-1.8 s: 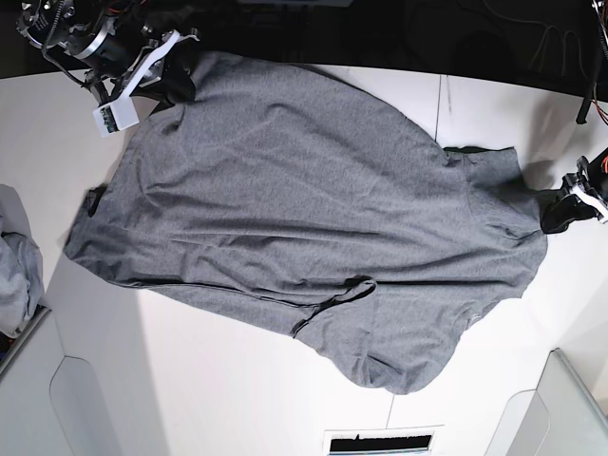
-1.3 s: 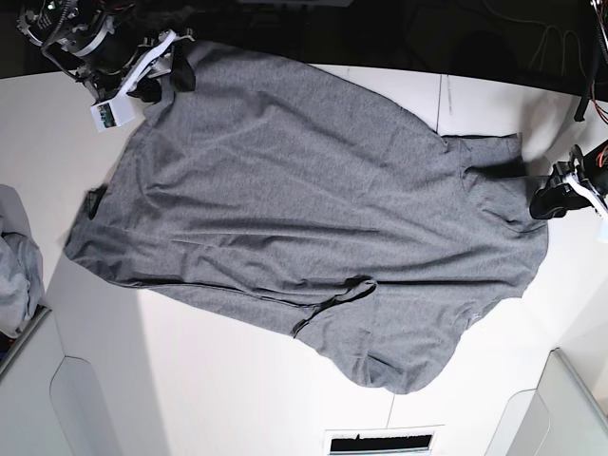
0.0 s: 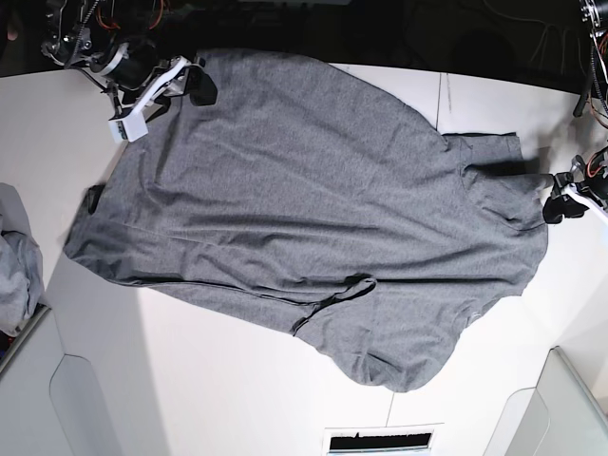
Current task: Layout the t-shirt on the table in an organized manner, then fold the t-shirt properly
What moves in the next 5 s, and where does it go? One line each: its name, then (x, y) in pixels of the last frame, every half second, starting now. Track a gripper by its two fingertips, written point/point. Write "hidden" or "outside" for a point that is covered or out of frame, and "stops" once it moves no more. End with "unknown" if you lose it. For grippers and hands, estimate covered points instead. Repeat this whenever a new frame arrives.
grey t-shirt: (306, 209) (306, 209) (304, 208) (304, 209) (308, 222) (343, 218) (335, 258) (283, 296) (274, 287) (271, 289) (268, 288)
robot's left gripper: (562, 220)/(540, 223) (537, 230)/(512, 229) (500, 232)/(498, 232) (526, 262)/(524, 263) (567, 285)/(567, 285) outside (602, 401)/(600, 401) (491, 421)/(490, 422) (457, 385)/(434, 384) (518, 299)/(497, 298) (500, 274)/(476, 274)
robot's right gripper: (212, 97)/(187, 99) (215, 95)/(190, 97) (216, 95)/(191, 97) (208, 111)/(207, 111) (209, 119)/(207, 120) (169, 131)/(168, 132) (71, 270)/(68, 270) (60, 344)/(58, 343) (87, 358)/(58, 347) (81, 250)/(55, 241) (64, 204)/(40, 192)

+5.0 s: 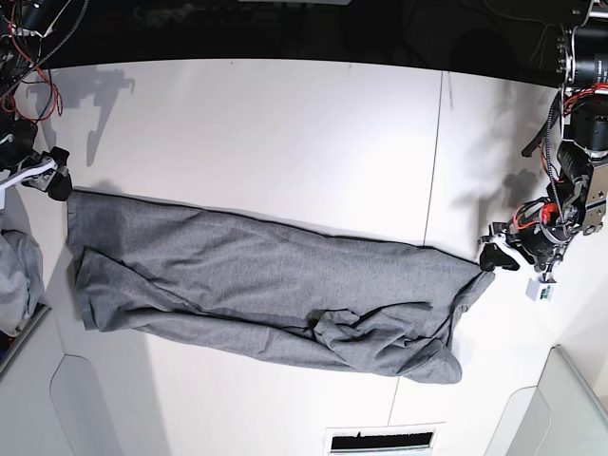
grey t-shirt: (268, 288) (268, 289) (263, 290) (284, 269) (305, 249) (304, 246) (299, 247) (297, 247) (297, 247) (298, 247) (303, 246)
robot's left gripper: (500, 274)/(476, 274) (503, 299)/(477, 302) (446, 295)/(445, 295) (482, 325)/(480, 324) (528, 353)/(527, 353) (477, 290)/(459, 285) (471, 273)/(456, 271) (380, 222)/(363, 217) (374, 224)/(353, 221) (356, 229)/(355, 229) (374, 233)/(373, 233)
robot's right gripper: (64, 204)/(40, 192) (108, 223)/(87, 213) (112, 221)/(111, 220) (94, 244)/(92, 244) (59, 254)/(57, 254) (98, 263)/(78, 256) (74, 231)/(57, 222) (80, 213)/(62, 204) (80, 207)/(62, 198) (66, 212)/(48, 202) (127, 234)/(109, 227)

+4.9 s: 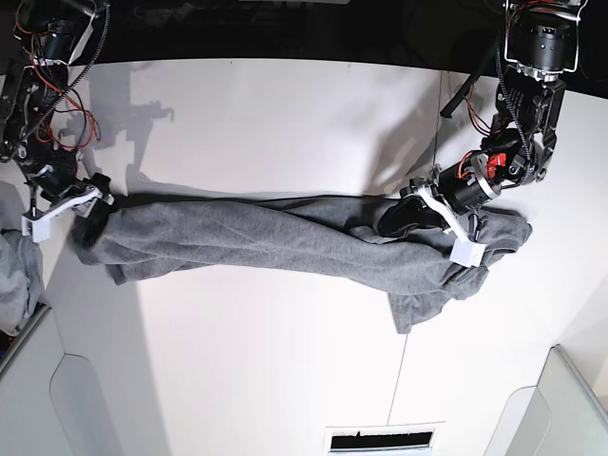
grey t-shirt: (301, 246) (310, 246) (294, 245) (324, 229) (315, 225) (309, 220) (310, 217) (310, 213) (303, 201) (300, 190) (301, 191)
robot's left gripper: (374, 233)/(374, 233) (396, 236)/(395, 235) (426, 219)/(425, 217) (457, 166)/(456, 165) (497, 179)/(495, 178) (534, 194)/(533, 193) (538, 194)/(537, 193) (547, 202)/(546, 201) (546, 201)/(545, 200) (557, 190)/(549, 184) (511, 179)/(498, 167)
robot's right gripper: (111, 230)/(93, 221) (117, 258)/(117, 258) (73, 213)/(73, 213) (40, 159)/(40, 159) (58, 175)/(45, 168) (101, 201)/(86, 196) (103, 194)/(102, 194) (90, 151)/(89, 151) (74, 167)/(59, 166) (72, 145)/(49, 141) (104, 124)/(103, 124)

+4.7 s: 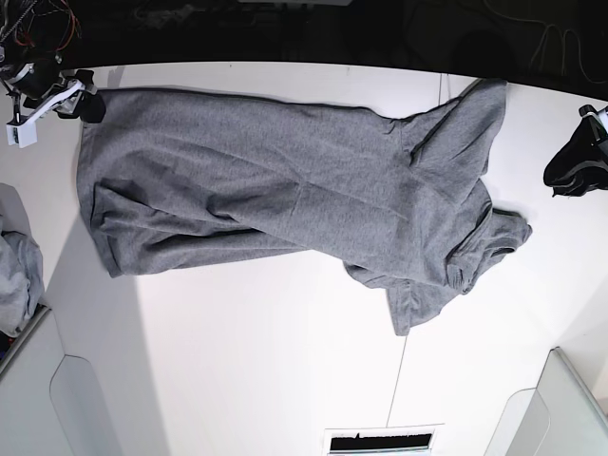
grey t-shirt: (300, 190) (302, 191) (329, 196) (329, 195) (329, 195) (329, 195) (322, 194) (304, 188) (293, 183) stops
robot's left gripper: (556, 193)/(542, 182) (476, 164)/(462, 150) (471, 169)/(456, 155) (474, 164)/(460, 151) (473, 166)/(459, 152) (473, 166)/(459, 152) (474, 165)/(460, 151) (475, 165)/(460, 151) (475, 176)/(461, 162) (467, 178)/(453, 165) (410, 151)/(402, 145)
robot's right gripper: (97, 124)/(77, 119) (100, 157)/(99, 157) (198, 249)/(179, 249) (149, 232)/(129, 229) (194, 239)/(174, 235) (184, 233)/(184, 233) (148, 216)/(148, 216) (84, 111)/(84, 111) (78, 189)/(56, 183) (112, 219)/(88, 225) (138, 235)/(127, 238)

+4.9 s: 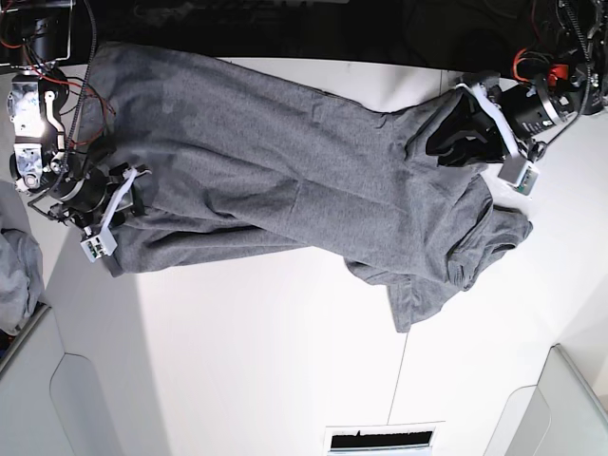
grey t-shirt: (292, 178) (302, 179) (312, 180) (318, 176) (320, 172) (318, 172) (317, 174) (303, 182) (302, 184) (308, 186) (315, 188)
robot's left gripper: (432, 162)/(417, 150) (427, 153)/(426, 152) (494, 195)/(493, 194) (496, 200)/(495, 200) (488, 194)/(487, 194) (474, 188)/(473, 187) (425, 188)/(424, 188) (438, 188)/(437, 187) (471, 187)/(470, 186) (498, 194)/(492, 192) (477, 241)/(467, 234)
robot's right gripper: (142, 225)/(125, 232) (128, 234)/(127, 234) (133, 204)/(132, 204) (163, 228)/(149, 232) (311, 323)/(289, 322) (332, 304)/(305, 304) (364, 251)/(356, 255) (331, 278)/(330, 278) (225, 311)/(224, 311) (198, 348)/(180, 344) (294, 320)/(294, 320)

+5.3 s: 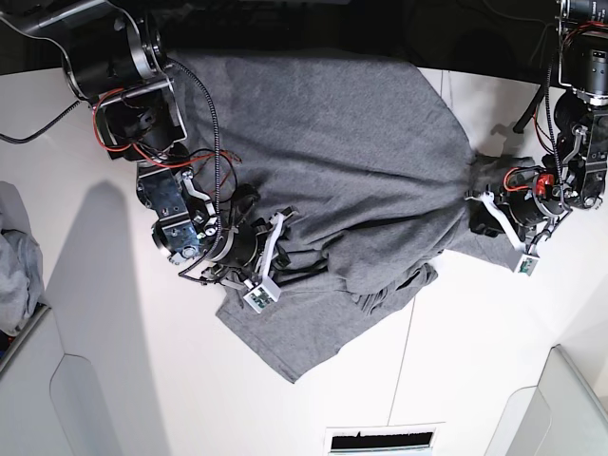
grey t-shirt: (319, 190) (321, 187) (329, 183) (329, 183) (320, 183) (314, 189) (308, 195) (309, 197) (312, 198) (315, 199) (318, 200)
robot's left gripper: (476, 236)/(465, 233) (502, 207)/(491, 205) (512, 211)/(501, 208) (497, 208)/(486, 205) (509, 208)/(497, 205) (515, 211)/(503, 208) (481, 239)/(470, 234) (465, 174)/(454, 170) (466, 240)/(455, 240) (423, 282)/(412, 279) (410, 200)/(402, 195)
robot's right gripper: (288, 275)/(287, 275) (228, 264)/(227, 265) (241, 325)/(240, 325) (275, 313)/(275, 313) (195, 304)/(195, 304) (174, 309)/(174, 309) (252, 324)/(251, 324) (256, 289)/(255, 289) (232, 256)/(232, 257) (241, 269)/(240, 269) (273, 317)/(273, 317)

